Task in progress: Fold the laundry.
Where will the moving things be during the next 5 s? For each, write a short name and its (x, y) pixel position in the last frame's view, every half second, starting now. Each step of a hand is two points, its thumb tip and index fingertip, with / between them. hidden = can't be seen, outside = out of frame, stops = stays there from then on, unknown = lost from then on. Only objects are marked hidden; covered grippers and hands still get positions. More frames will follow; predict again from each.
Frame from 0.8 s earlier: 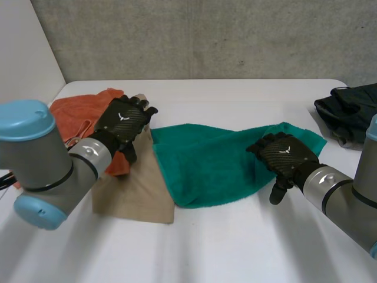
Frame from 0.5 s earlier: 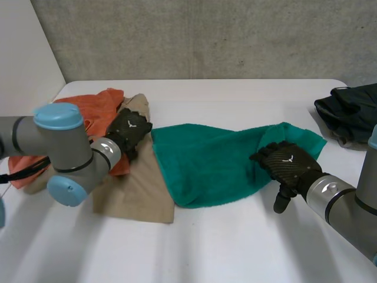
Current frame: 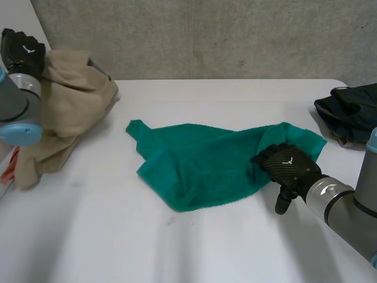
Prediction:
green towel: (218, 163) (218, 163) (218, 163) (217, 165) (217, 165) (218, 162) (221, 157) (221, 153) (213, 161) (212, 158) (212, 145)
khaki trousers: (64, 112) (68, 118) (72, 123) stops
orange towel: (21, 152) (25, 148) (28, 145) (28, 145) (28, 145) (28, 145) hidden hidden (28, 145) stops
left robot hand: (40, 72)/(45, 48) (99, 141)/(115, 107) (147, 194)/(172, 154) (154, 185)/(175, 159) (154, 198)/(180, 164) (159, 199)/(182, 166) (158, 176)/(178, 143) (154, 150)/(165, 129) (144, 161)/(153, 144) (138, 144)/(145, 129) (137, 115)/(142, 101)
right robot hand: (280, 212)/(251, 160) (285, 204)/(258, 152) (289, 200)/(263, 147) (289, 209)/(262, 156) (292, 210)/(263, 158) (291, 215)/(262, 163) (282, 207)/(259, 162) (272, 183)/(256, 161) (299, 185)/(282, 165) (298, 176)/(280, 144) (295, 134)/(282, 120)

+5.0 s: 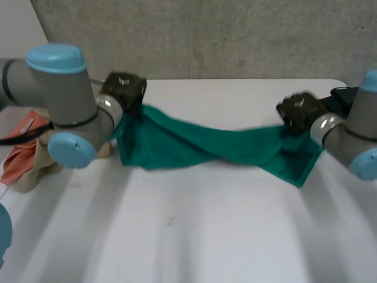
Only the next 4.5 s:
green towel: (212, 145) (244, 46) (235, 104) (229, 137) (223, 148) (217, 112) (219, 31) (224, 138) (221, 139) (230, 180)
left robot hand: (137, 115)/(142, 101) (131, 52)/(137, 38) (136, 107)/(143, 92) (139, 139)/(146, 124) (134, 159)/(145, 142) (128, 192)/(145, 172) outside (126, 159)/(138, 138) (119, 166)/(133, 144) (116, 180)/(134, 159)
right robot hand: (295, 134)/(282, 120) (332, 45)/(322, 34) (320, 112)/(307, 90) (302, 159)/(287, 135) (302, 184)/(284, 166) (328, 208)/(305, 189) outside (309, 161)/(297, 149) (326, 176)/(319, 163) (349, 185)/(329, 165)

